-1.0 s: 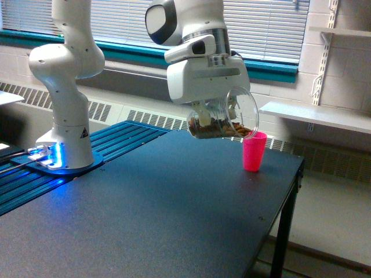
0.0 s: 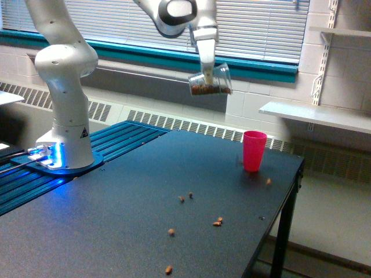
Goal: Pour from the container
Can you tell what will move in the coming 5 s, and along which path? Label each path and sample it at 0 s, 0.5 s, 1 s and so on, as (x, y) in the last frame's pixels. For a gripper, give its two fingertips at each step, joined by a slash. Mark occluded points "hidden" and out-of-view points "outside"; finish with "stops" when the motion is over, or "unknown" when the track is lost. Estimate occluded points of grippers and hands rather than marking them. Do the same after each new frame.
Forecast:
clear plastic cup: (210, 82) (207, 71) (206, 75) (206, 77) (205, 79) (205, 80) (207, 82) (213, 89) (217, 97) (224, 101) (228, 107)
brown almonds: (209, 90) (207, 80) (206, 84) (205, 86) (205, 88) (205, 89) (207, 91) (213, 97) (219, 106) (225, 109) (229, 115)
gripper: (210, 86)/(210, 86) (207, 74)/(207, 75) (205, 79)/(206, 79) (206, 80)/(207, 80) (204, 82)/(205, 82) (204, 85)/(205, 85) (205, 86)/(205, 86) (211, 91)/(212, 91) (218, 101)/(218, 101) (224, 105)/(224, 104) (229, 110)/(229, 110)

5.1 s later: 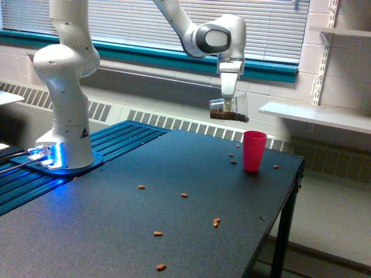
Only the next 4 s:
clear plastic cup: (229, 108) (231, 111) (233, 113) (234, 114) (234, 115) (235, 114) (235, 112) (237, 110) (237, 108)
brown almonds: (229, 116) (230, 117) (231, 119) (232, 120) (232, 122) (238, 124) (245, 126) hidden hidden

